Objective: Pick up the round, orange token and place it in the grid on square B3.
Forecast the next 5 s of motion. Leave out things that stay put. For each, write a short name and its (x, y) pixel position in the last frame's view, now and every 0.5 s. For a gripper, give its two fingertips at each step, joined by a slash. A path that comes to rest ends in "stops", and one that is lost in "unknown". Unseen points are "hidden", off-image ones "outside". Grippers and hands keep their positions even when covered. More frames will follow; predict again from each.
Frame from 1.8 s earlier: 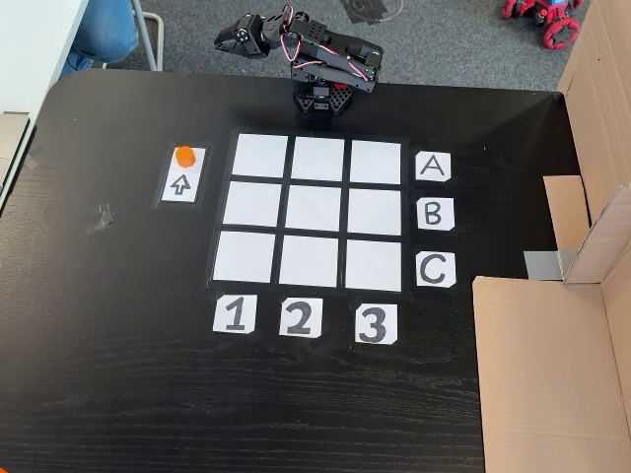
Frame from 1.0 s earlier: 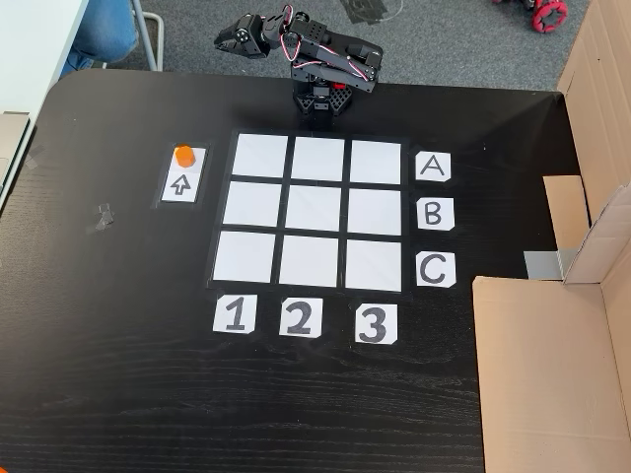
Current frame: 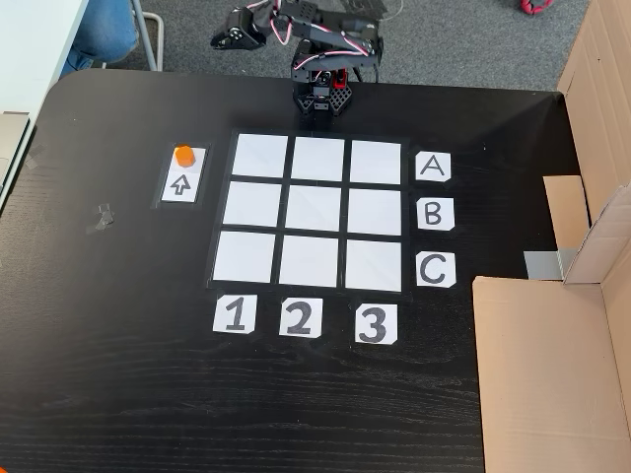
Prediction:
round orange token: (184, 156) (184, 156) (184, 156) (184, 156) (184, 156) (184, 156) (184, 156) (184, 156) (187, 152) (179, 132) (217, 134)
gripper: (213, 46)/(213, 46) (201, 53)/(197, 52) (204, 72)/(175, 88) (189, 89)/(165, 116) (190, 116)/(173, 147) (194, 135)/(175, 167) (192, 142)/(173, 175) (191, 144)/(171, 176) (192, 148)/(187, 157) (181, 133)/(175, 140) (218, 132)/(216, 138)

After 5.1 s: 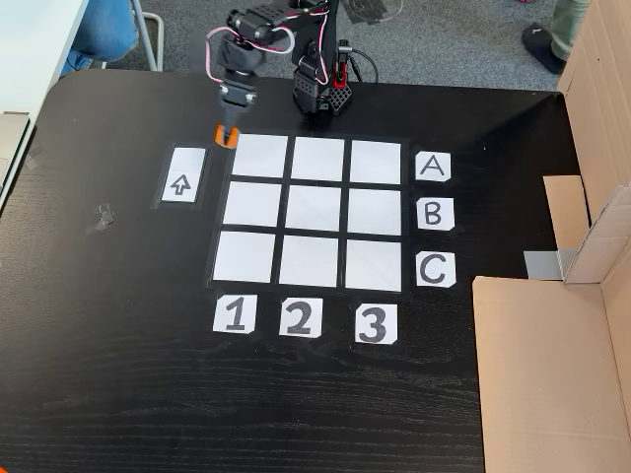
round orange token: (227, 136) (301, 161) (349, 182) (370, 195) (369, 201) stops
gripper: (232, 139)/(231, 146) (312, 162)/(316, 168) (368, 180)/(375, 186) (368, 195)/(373, 203) (367, 198)/(372, 207) (366, 199)/(374, 216) (368, 186)/(386, 212) (331, 145)/(336, 145) (217, 62)/(217, 61) (218, 58)/(218, 58) (220, 52)/(220, 52)

